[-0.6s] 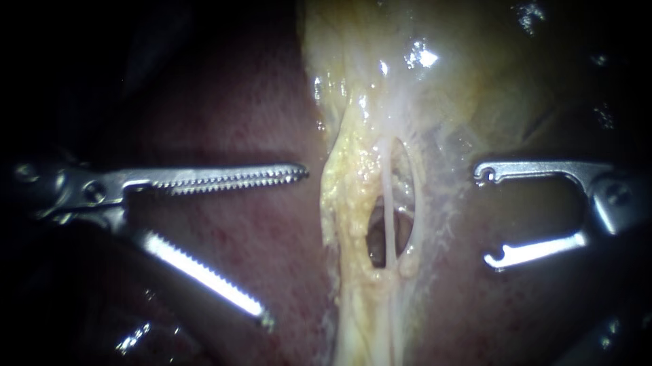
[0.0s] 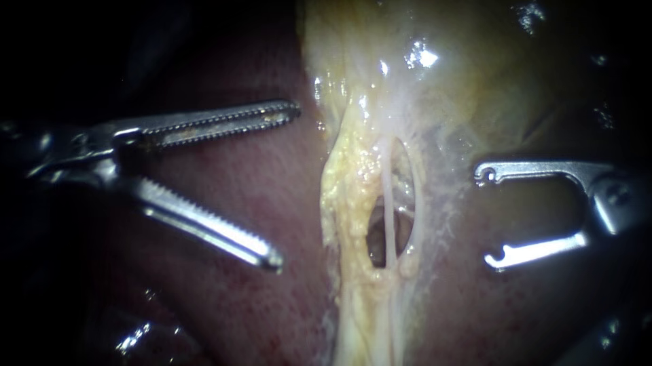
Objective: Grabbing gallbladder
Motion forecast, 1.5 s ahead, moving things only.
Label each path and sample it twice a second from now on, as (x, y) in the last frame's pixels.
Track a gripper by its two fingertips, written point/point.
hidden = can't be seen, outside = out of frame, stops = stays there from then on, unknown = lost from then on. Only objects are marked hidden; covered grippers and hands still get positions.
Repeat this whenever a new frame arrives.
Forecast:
left gripper: (298, 108)/(280, 267) (337, 102)/(339, 225) (356, 123)/(358, 212) (367, 136)/(370, 204)

